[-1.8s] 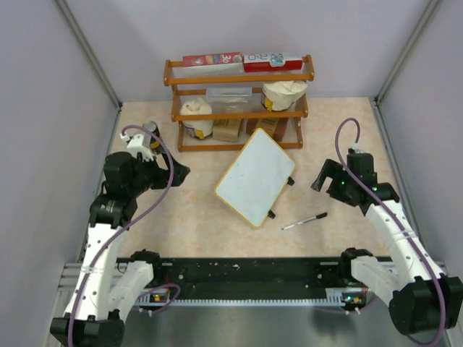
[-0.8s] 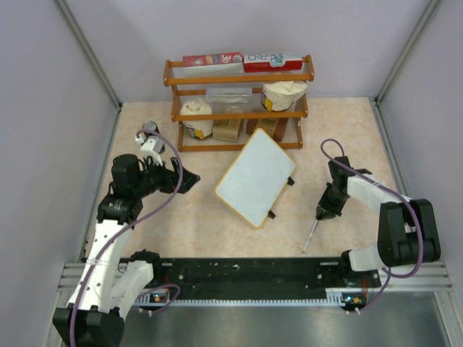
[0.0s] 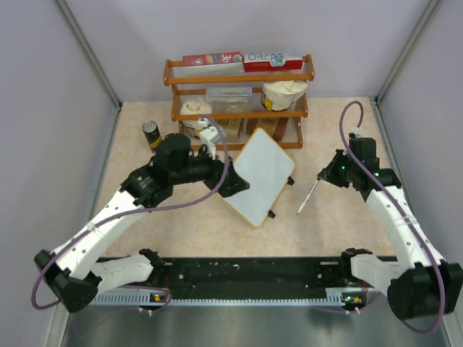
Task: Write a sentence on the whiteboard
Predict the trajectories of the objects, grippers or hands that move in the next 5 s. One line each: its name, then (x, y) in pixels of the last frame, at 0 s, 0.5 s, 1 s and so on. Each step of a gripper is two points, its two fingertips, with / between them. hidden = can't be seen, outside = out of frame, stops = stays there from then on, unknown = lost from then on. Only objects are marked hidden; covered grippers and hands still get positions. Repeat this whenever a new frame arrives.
white marker with black end: (310, 194) (307, 181) (307, 179) (306, 178) (305, 177) (303, 173) (302, 166) (304, 170) (304, 174) (300, 176) (297, 179)
robot's left gripper: (232, 173)/(249, 185) (294, 201)/(309, 216) (294, 195)/(309, 209) (276, 185)/(294, 202) (294, 196)/(295, 197) (293, 193)/(294, 193) (293, 193)/(294, 194) (290, 194)/(292, 196) (281, 193)/(281, 193) (280, 200)/(280, 200) (281, 202)/(281, 202)
robot's right gripper: (320, 176)/(321, 177) (318, 166)/(318, 166) (317, 166)/(317, 167) (316, 167)/(317, 167) (316, 167)/(316, 167) (301, 165)/(317, 172) (290, 174)/(293, 175) (291, 177)/(291, 177) (291, 181)/(297, 181) (290, 179)/(292, 180) (288, 181)/(289, 181)

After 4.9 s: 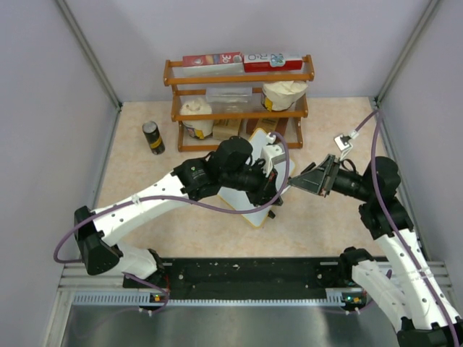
white marker with black end: (297, 179) (297, 179) (296, 182) (303, 188) (326, 193) (331, 195) (330, 196) (326, 197) (320, 199) (316, 201) (310, 190)
yellow-framed whiteboard: (255, 178) (255, 178) (255, 178) (256, 178) (257, 178) (254, 179) (248, 181) stops
robot's left gripper: (281, 202)/(281, 202) (282, 202)/(282, 202) (280, 199)/(283, 204) (272, 202)/(276, 205) (291, 209)/(291, 209) (275, 209)/(275, 209) (256, 218)/(256, 218) (249, 226)/(249, 226) (242, 214)/(262, 225) (227, 208)/(246, 216) (223, 202)/(242, 217)
robot's right gripper: (288, 180)/(289, 180) (287, 183)/(288, 184) (285, 184)/(285, 184) (304, 185)/(305, 186) (329, 191)/(331, 191) (330, 191)/(331, 192) (329, 192)/(330, 192) (325, 193)/(327, 194) (318, 195)/(319, 195) (313, 197)/(314, 197) (312, 182)/(313, 182)

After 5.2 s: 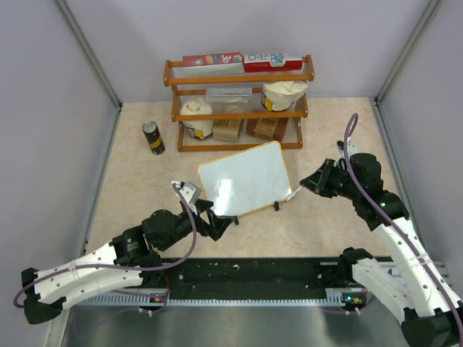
white marker with black end: (303, 185) (300, 192) (296, 184) (291, 178) (281, 174) (273, 173) (270, 170) (259, 168) (243, 159) (239, 156) (238, 154)
robot's left gripper: (214, 203)/(233, 217) (215, 224)/(234, 231) (218, 211)/(239, 218) (227, 182)/(247, 184) (203, 176)/(220, 175) (195, 190)/(209, 184) (207, 185)/(213, 184) (212, 183)/(213, 183) stops
robot's right gripper: (302, 182)/(303, 182) (297, 189)/(299, 189) (295, 187)/(296, 187) (289, 176)/(290, 176) (281, 165)/(282, 165) (271, 170)/(272, 170) (269, 166)/(270, 166) (258, 163)/(259, 163) (238, 158)/(239, 157) (236, 153)/(237, 152) (233, 152)/(235, 151)

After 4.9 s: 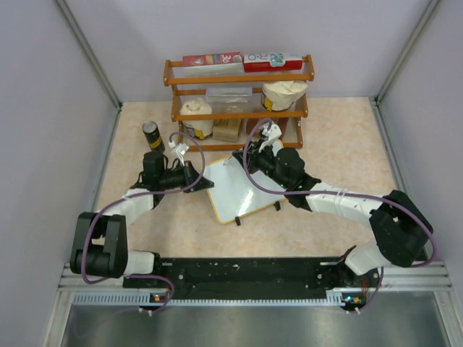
white marker with black end: (238, 154) (238, 155) (239, 164) (242, 166) (238, 156) (238, 155) (239, 156) (238, 160) (238, 162) (242, 162) (246, 161)
robot's right gripper: (234, 152)/(235, 151) (233, 153)/(235, 152) (236, 163)/(237, 162) (237, 165)/(238, 164) (234, 154)/(235, 154) (232, 153)/(233, 152) (237, 152)/(238, 152) (238, 155)/(239, 155) (235, 159)/(236, 158) (240, 160)/(241, 160) (244, 159)/(245, 159)

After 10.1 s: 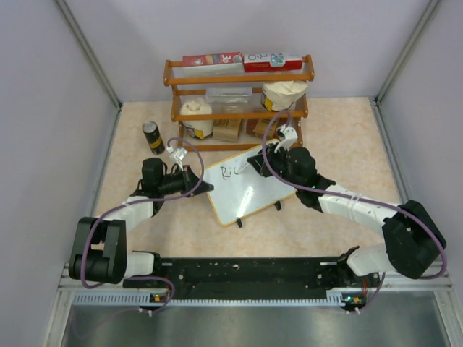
white marker with black end: (252, 160) (248, 163) (257, 157) (254, 158) (256, 157) (256, 152) (253, 156) (256, 158) (258, 158) stops
robot's right gripper: (249, 158)/(251, 158) (246, 160)/(247, 160) (256, 153)/(257, 153) (252, 156)/(253, 156) (255, 153)/(256, 153) (254, 149)/(255, 149) (251, 152)/(252, 152) (253, 156)/(254, 156) (256, 157)/(258, 156) stops

